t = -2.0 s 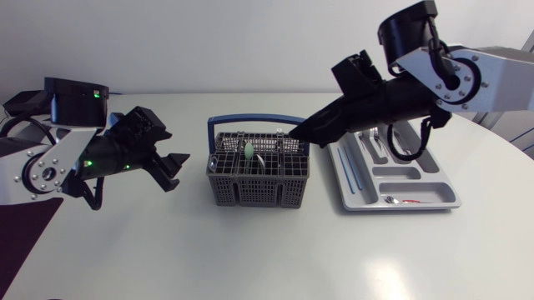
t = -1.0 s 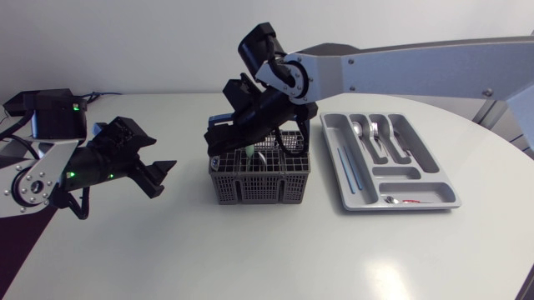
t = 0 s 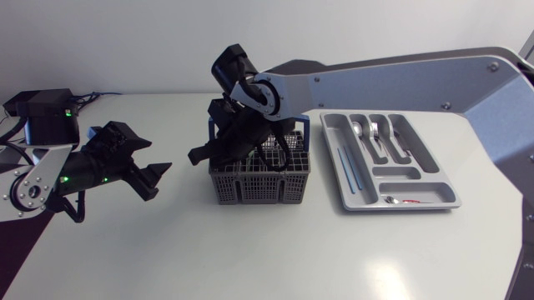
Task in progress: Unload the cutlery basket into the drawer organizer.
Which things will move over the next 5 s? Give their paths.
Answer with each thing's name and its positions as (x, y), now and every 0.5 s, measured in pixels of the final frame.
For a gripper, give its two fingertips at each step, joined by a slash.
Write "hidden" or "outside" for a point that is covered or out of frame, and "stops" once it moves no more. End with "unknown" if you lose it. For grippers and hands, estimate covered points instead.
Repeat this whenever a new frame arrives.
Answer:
metal teaspoon: hidden hidden (223, 155) (224, 148) (228, 126) (336, 123) (406, 169) (425, 186) (421, 190) (416, 195) (413, 198)
robot's left gripper: (153, 149)/(174, 171) (154, 150)/(174, 172) (154, 151)/(174, 174) (154, 151)/(174, 174) (157, 152)/(177, 175) (170, 151)/(189, 176) (181, 150)/(199, 177) (186, 150)/(204, 178) (186, 149)/(204, 177) (190, 141)/(209, 170) (202, 141)/(220, 172)
robot's right gripper: (211, 169)/(213, 168) (213, 163)/(213, 163) (215, 148)/(215, 148) (218, 140)/(218, 140) (226, 119)/(226, 119) (341, 113)/(341, 113) (402, 163)/(402, 163) (413, 184)/(413, 184) (400, 188)/(403, 187) (393, 189)/(415, 178) (341, 179)/(362, 160)

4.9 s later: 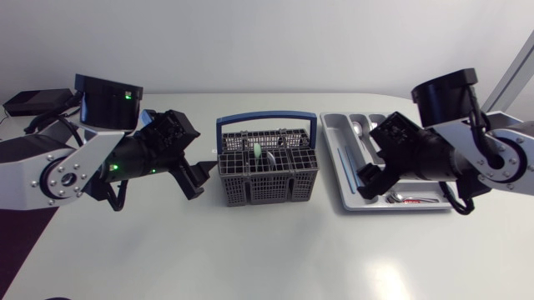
white plastic spoon: (272, 163) (272, 163) (272, 163) hidden hidden hidden hidden (277, 146) (309, 134) (342, 130) (366, 140)
robot's left gripper: (200, 140)/(219, 171) (213, 139)/(230, 175) (263, 144)/(253, 185) (284, 149)/(265, 177) (279, 154)/(271, 164) (272, 159)/(270, 162) (272, 153)/(272, 153) (263, 134)/(263, 134) (272, 119)/(272, 120) (326, 122)/(326, 122) (342, 131)/(342, 131)
robot's right gripper: (357, 175)/(378, 157) (305, 178)/(325, 158) (331, 187)/(353, 166) (347, 197)/(368, 178) (355, 200)/(377, 181) (359, 206)/(380, 187) (362, 205)/(384, 185) (365, 205)/(388, 184) (370, 196)/(396, 173) (365, 168)/(395, 143) (353, 160)/(377, 138)

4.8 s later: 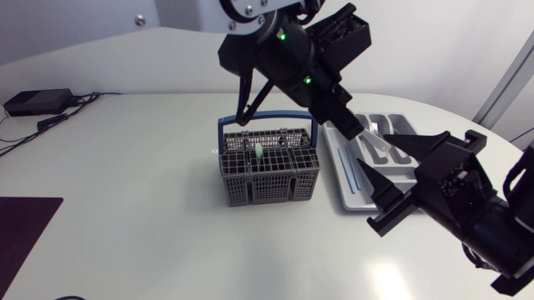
white plastic spoon: (362, 133) (368, 142) (369, 146) (370, 147) (369, 148) (383, 158) (402, 164) (415, 165) (420, 169) (419, 181) (416, 191)
robot's left gripper: (340, 125)/(340, 125) (340, 135)/(340, 135) (344, 141)/(344, 141) (346, 141)/(346, 141) (344, 139)/(352, 145) (338, 112)/(358, 126) (296, 105)/(311, 122) (266, 116)/(274, 139) (254, 132)/(254, 156) (255, 140)/(252, 164) (256, 135)/(252, 159)
robot's right gripper: (356, 161)/(383, 137) (353, 153)/(372, 134) (357, 146)/(366, 137) (359, 142)/(361, 140) (363, 143)/(364, 141) (373, 157)/(373, 157) (401, 171)/(402, 170) (411, 169)/(411, 169) (414, 174)/(414, 173) (413, 188)/(412, 188) (408, 196)/(408, 196)

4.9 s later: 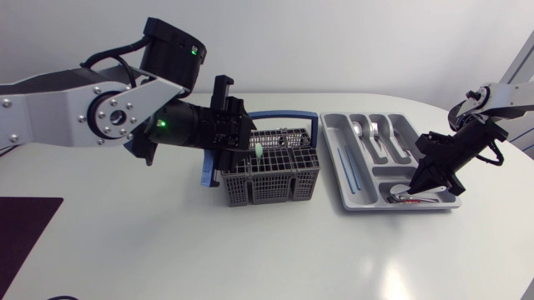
robot's left gripper: (256, 135)/(251, 159) (256, 135)/(252, 159) (256, 149)/(251, 172) (263, 136)/(275, 152) (249, 149)/(264, 159) (255, 156)/(264, 162) (255, 154)/(258, 156) (254, 151)/(263, 155) (258, 156)/(266, 161) (254, 154)/(264, 160) (247, 147)/(260, 152)
robot's right gripper: (409, 196)/(409, 195) (410, 202)/(403, 186) (422, 192)/(416, 163) (424, 191)/(425, 156) (417, 187)/(432, 155) (408, 200)/(423, 167) (403, 205)/(417, 171) (401, 213)/(416, 178) (400, 214)/(416, 179) stops

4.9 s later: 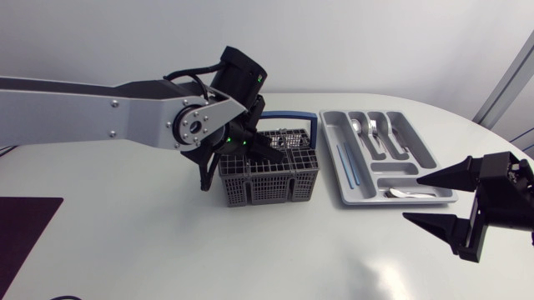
grey cutlery basket with blue handle: (269, 163) (269, 163) (269, 163) (264, 160) (260, 160) stops
green plastic spoon: hidden hidden hidden hidden hidden (254, 139) (289, 149) (325, 171) (333, 177) (341, 183) (357, 183)
robot's left gripper: (248, 147)/(260, 153) (248, 151)/(260, 157) (255, 153)/(260, 155) (259, 152)/(259, 152) (254, 147)/(255, 147) (250, 118)/(251, 118) (292, 131)/(292, 132) (328, 185)/(328, 186) (345, 187)/(346, 188) stops
robot's right gripper: (400, 217)/(415, 182) (400, 217)/(415, 182) (399, 221)/(414, 185) (399, 222)/(413, 187) (398, 227)/(411, 191) (396, 225)/(410, 185) (394, 220)/(400, 176) (366, 218)/(364, 174) (346, 206)/(345, 178) (340, 196)/(340, 183) (338, 194)/(338, 193)

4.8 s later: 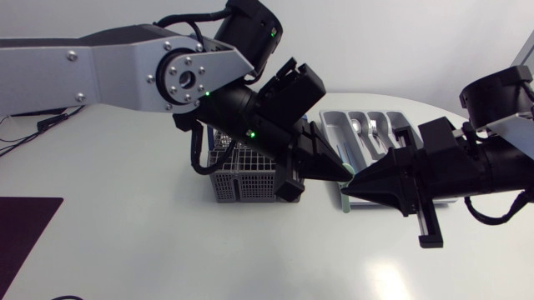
green plastic spoon: (346, 187) (373, 179) (400, 171) (413, 172) (416, 179) (415, 184) (414, 189) stops
robot's left gripper: (348, 186)/(348, 187) (330, 119)/(345, 143) (255, 98)/(283, 122) (216, 100)/(246, 123) (206, 108)/(235, 131) (198, 106)/(229, 128) (166, 127)/(196, 146) (183, 158)/(194, 164) (206, 168)/(208, 169) (199, 165)/(200, 165) (200, 169)/(201, 170)
robot's right gripper: (339, 193)/(339, 189) (343, 197)/(343, 197) (400, 166)/(400, 166) (410, 175)/(410, 175) (416, 182)/(416, 181) (413, 197)/(420, 170) (385, 185)/(398, 152) (335, 158)/(339, 151) (309, 155)/(309, 155) (295, 157)/(295, 157) (295, 157)/(295, 157)

